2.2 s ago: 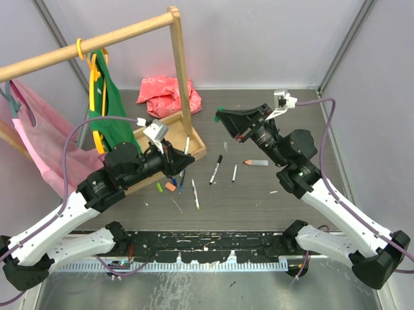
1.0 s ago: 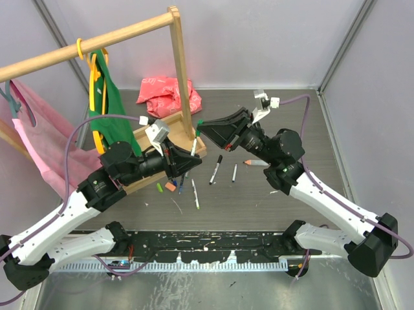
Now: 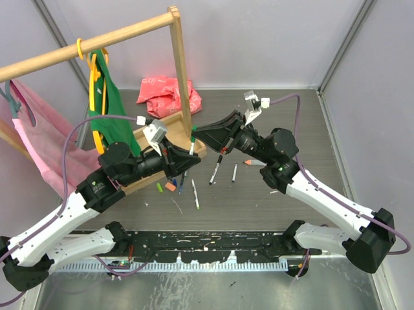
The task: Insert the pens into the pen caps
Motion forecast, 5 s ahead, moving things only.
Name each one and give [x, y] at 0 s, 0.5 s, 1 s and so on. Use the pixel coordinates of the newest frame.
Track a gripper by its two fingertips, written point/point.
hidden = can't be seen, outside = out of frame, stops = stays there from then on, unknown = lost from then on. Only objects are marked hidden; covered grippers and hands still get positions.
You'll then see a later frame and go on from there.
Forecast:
dark green pen cap: [193, 134] [192, 134] [191, 134] [189, 132] [189, 134] [192, 137] [197, 141] hidden hidden [199, 141] [199, 141]
robot's left gripper: [199, 156]/[200, 158] [198, 154]/[199, 156] [197, 151]/[198, 153] [196, 148]/[197, 150] [196, 149]/[197, 151] [200, 156]/[201, 158] [203, 157]/[205, 159] stops
robot's right gripper: [192, 132]/[193, 130] [191, 133]/[192, 131] [190, 133]/[190, 131] [188, 138]/[189, 134] [194, 135]/[196, 129] [195, 129]/[199, 121] [190, 134]/[192, 127] [187, 137]/[189, 131] stops

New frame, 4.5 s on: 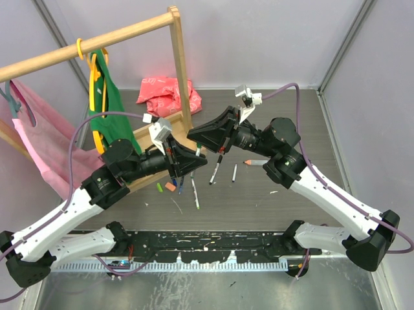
dark green pen cap: [199, 141] [199, 141] [201, 140] [202, 148] [199, 152] hidden [194, 130] [183, 122] [185, 127] [189, 136] hidden
white pen with dark green end: [196, 159] [196, 159] [197, 158] [195, 164] [192, 165] [192, 158] [191, 152] [184, 144] [185, 148] [189, 157] [201, 160]
robot's left gripper: [206, 157]/[207, 159] [205, 155]/[206, 157] [207, 154]/[208, 156] [206, 160]/[207, 162] [200, 162]/[201, 164] [203, 152]/[204, 154] [203, 148]/[204, 150] [192, 138]/[194, 139] [192, 145]/[194, 146] [195, 154]/[197, 155] [202, 161]/[204, 161]
robot's right gripper: [188, 134]/[189, 132] [188, 134]/[189, 132] [188, 135]/[189, 131] [188, 143]/[189, 140] [183, 145]/[185, 142] [183, 132]/[185, 129] [181, 137]/[188, 127] [194, 151]/[202, 137] [210, 159]/[226, 150] [223, 162]/[243, 159] [235, 168]/[255, 171]

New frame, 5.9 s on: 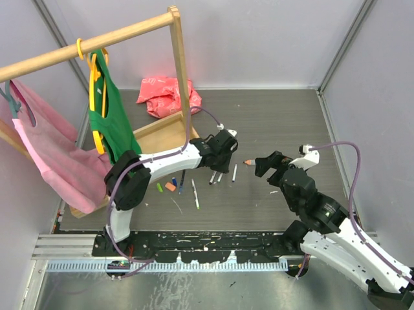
robot's left gripper: [225, 170]/[227, 171] [225, 171]/[227, 171] [225, 172]/[227, 173] [225, 172]/[227, 173] [224, 172]/[228, 173] [224, 163]/[229, 164] [209, 154]/[217, 157] [190, 164]/[199, 167] [183, 176]/[192, 177] [183, 180]/[192, 180] [187, 186]/[195, 186]
robot's right gripper: [256, 159]/[277, 166] [257, 159]/[278, 166] [258, 159]/[278, 166] [258, 159]/[278, 166] [259, 159]/[279, 166] [258, 159]/[278, 166] [249, 162]/[271, 167] [239, 168]/[260, 169] [235, 170]/[256, 170] stops

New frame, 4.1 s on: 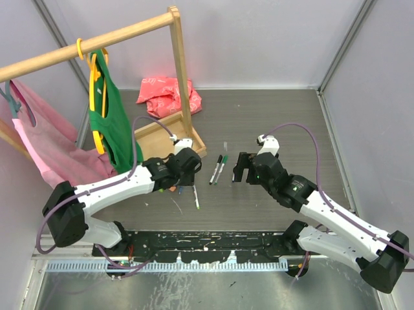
white pen with lime green end: [195, 194] [195, 194] [195, 194] [195, 194] [195, 194] [198, 188] [207, 170] [212, 164] [215, 163] [215, 163] [218, 163]
robot's left gripper: [183, 177]/[192, 178] [184, 182]/[193, 181] [189, 188]/[197, 187] [192, 191]/[197, 190] [194, 191]/[196, 191] [197, 185]/[198, 185] [208, 164]/[209, 164] [213, 162]/[215, 162] [216, 160]/[217, 160] [216, 159]/[217, 160] [210, 156]/[217, 160]
robot's right gripper: [235, 170]/[256, 170] [234, 171]/[255, 170] [233, 172]/[254, 172] [232, 173]/[253, 173] [232, 173]/[253, 173] [233, 168]/[253, 168] [225, 154]/[240, 152] [216, 152]/[226, 150] [214, 152]/[219, 152] [213, 152]/[214, 152] [218, 151]/[219, 151]

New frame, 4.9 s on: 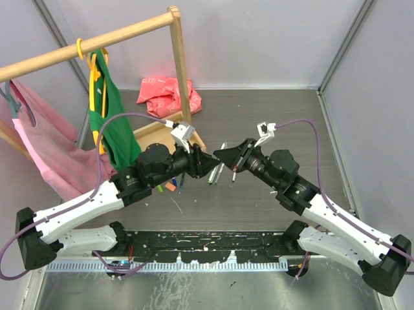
white pen with lime green end: [217, 163] [228, 161] [229, 163] [230, 165] [230, 166] [229, 166] [229, 166] [229, 166] [231, 165] [235, 163] [244, 162]
robot's left gripper: [212, 156]/[218, 160] [186, 157]/[197, 159] [158, 172]/[169, 169] [150, 182]/[160, 179] [152, 182]/[161, 179] [154, 187]/[162, 184] [155, 189]/[161, 187] [158, 187]/[159, 186] [153, 181]/[154, 180] [186, 188]/[188, 188] [222, 198]/[223, 198]
robot's right gripper: [216, 151]/[217, 151] [228, 151]/[229, 151] [229, 152]/[231, 152] [229, 154]/[231, 154] [230, 155]/[231, 155] [229, 155]/[231, 156] [228, 156]/[230, 156] [228, 156]/[230, 156] [228, 156]/[230, 156] [234, 152]/[236, 152] [245, 150]/[246, 150]

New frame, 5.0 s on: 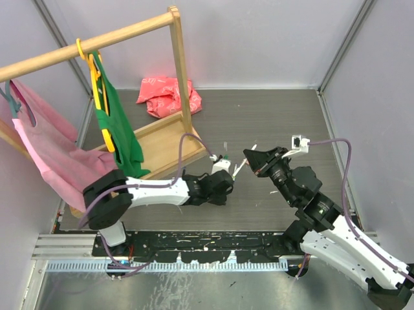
white pen with lime green end: [245, 161] [259, 160] [262, 160] [261, 160] [251, 162] [232, 165] [220, 166] [219, 166] [219, 167] [217, 167] [214, 165]
robot's left gripper: [223, 198]/[225, 199] [235, 202]/[237, 203] [235, 201]/[241, 203] [225, 193]/[233, 196] [206, 172]/[217, 179] [209, 170]/[220, 181] [217, 171]/[225, 179] [220, 168]/[224, 172] [221, 168]/[224, 170] [223, 165]/[225, 167] [219, 163]/[220, 164]
robot's right gripper: [245, 150]/[247, 150] [260, 149]/[261, 149] [265, 149]/[266, 149] [267, 149]/[268, 149] [252, 150]/[253, 150] [228, 155]/[229, 154] [217, 155]/[218, 154] [215, 156]/[216, 156] [215, 157]/[216, 156] [214, 157]/[215, 157] [218, 158]/[223, 155]

